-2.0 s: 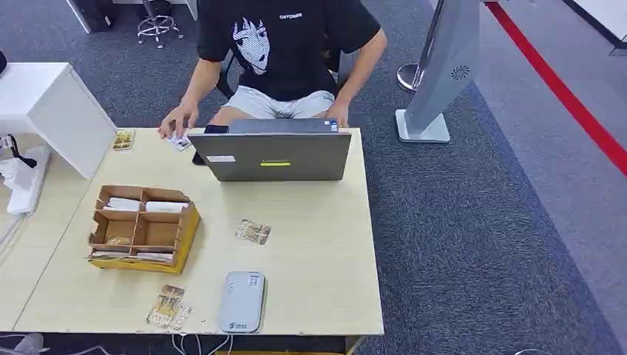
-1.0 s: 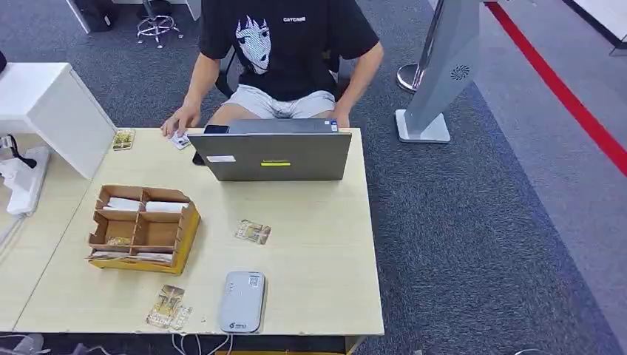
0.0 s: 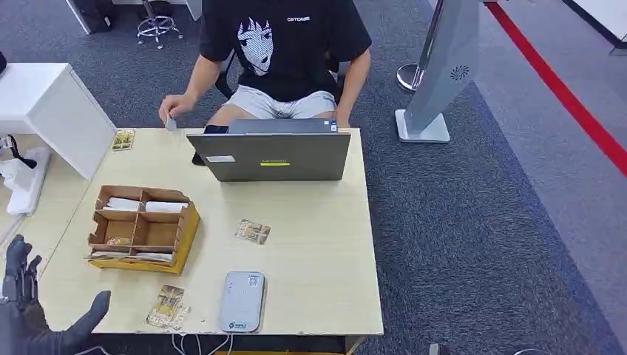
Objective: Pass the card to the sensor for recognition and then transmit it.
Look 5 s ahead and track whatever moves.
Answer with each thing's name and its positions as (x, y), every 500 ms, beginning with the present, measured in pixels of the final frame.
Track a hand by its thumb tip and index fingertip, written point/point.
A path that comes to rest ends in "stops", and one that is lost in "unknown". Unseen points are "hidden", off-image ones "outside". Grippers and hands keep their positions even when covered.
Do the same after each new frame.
white ID card: (170, 124) (167, 110) (147, 166) (132, 188) (138, 199) (192, 238) (200, 270) (193, 294) (209, 303) (228, 306) (211, 312)
left robot hand: (106, 293)/(20, 237) (133, 238)/(67, 168) (129, 213)/(98, 146) (126, 200)/(123, 170) (134, 203)/(134, 193) (188, 244)/(192, 233) (202, 274)/(205, 263) (199, 295)/(201, 284) (215, 305)/(216, 294) (233, 307)/(235, 296) (208, 310)/(210, 298)
right robot hand: outside (391, 338)/(378, 338) (387, 341)/(369, 338) (383, 343)/(362, 338) (382, 343)/(361, 338) (385, 342)/(364, 338) (388, 338)/(369, 338) (392, 337)/(375, 338) (395, 337)/(380, 338) (397, 337)/(383, 340) (398, 340)/(386, 344)
human hand on the left: (171, 117)/(165, 123) (159, 108)/(158, 117) (144, 160)/(134, 165) (134, 178)/(120, 175) (135, 159)/(128, 170) (189, 136)/(169, 148) (214, 127)/(188, 138) (208, 129)/(188, 142) (203, 131)/(188, 145) stops

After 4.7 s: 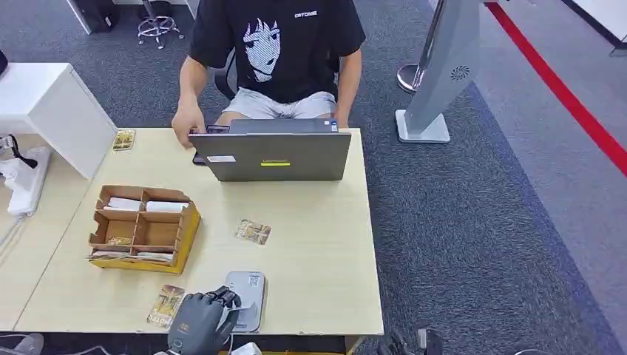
white ID card: (234, 310) (194, 304) (140, 236) (111, 189) (109, 171) (145, 148) stops
beige picture card: (154, 257) (154, 255) (157, 243) (159, 238) (159, 238) (159, 238) (159, 238) (157, 250) (157, 254) stops
left robot hand: (236, 310)/(238, 299) (189, 301)/(191, 289) (144, 235)/(145, 223) (112, 192)/(112, 179) (104, 177)/(103, 162) (119, 221)/(106, 160) (86, 273)/(107, 227) (85, 275)/(105, 232) (97, 277)/(113, 227) (103, 280)/(117, 227) (106, 278)/(116, 228)
right robot hand: (398, 338)/(383, 342) (398, 340)/(386, 345) (392, 340)/(379, 343) (386, 342)/(370, 343) (383, 343)/(363, 343) (387, 342)/(369, 341) (395, 339)/(379, 341) stops
human hand on the left: (203, 132)/(188, 146) (197, 132)/(188, 146) (201, 132)/(189, 145) (141, 149)/(141, 163) (110, 165)/(111, 173) (159, 130)/(149, 137) (169, 169)/(164, 184) (164, 222)/(156, 246) (157, 243)/(147, 257) (154, 246)/(142, 259) (163, 199)/(151, 218)

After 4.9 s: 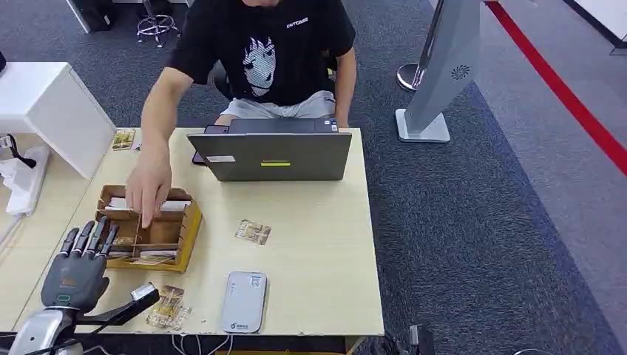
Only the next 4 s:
gold picture card: (113, 254) (113, 254) (113, 254) (101, 233) (87, 206) (73, 179) (119, 148) (170, 158) (170, 158)
left robot hand: (106, 279)/(117, 227) (108, 271)/(116, 235) (109, 262)/(115, 244) (98, 239)/(102, 225) (84, 213)/(87, 200) (70, 188)/(72, 174) (79, 212)/(59, 170) (71, 253)/(0, 240) outside
human hand on the left: (159, 208)/(145, 227) (180, 164)/(174, 183) (201, 121)/(204, 139) (166, 125)/(172, 142) (117, 142)/(125, 157) (69, 159)/(78, 173) (110, 143)/(101, 149) (181, 139)/(175, 148) (177, 133)/(176, 138)
human hand on the right: (331, 125)/(339, 137) (331, 125)/(339, 137) (331, 125)/(339, 137) (331, 125)/(339, 137) (330, 125)/(338, 137) (329, 125)/(338, 137) (326, 124)/(335, 136) (315, 121)/(322, 133) outside

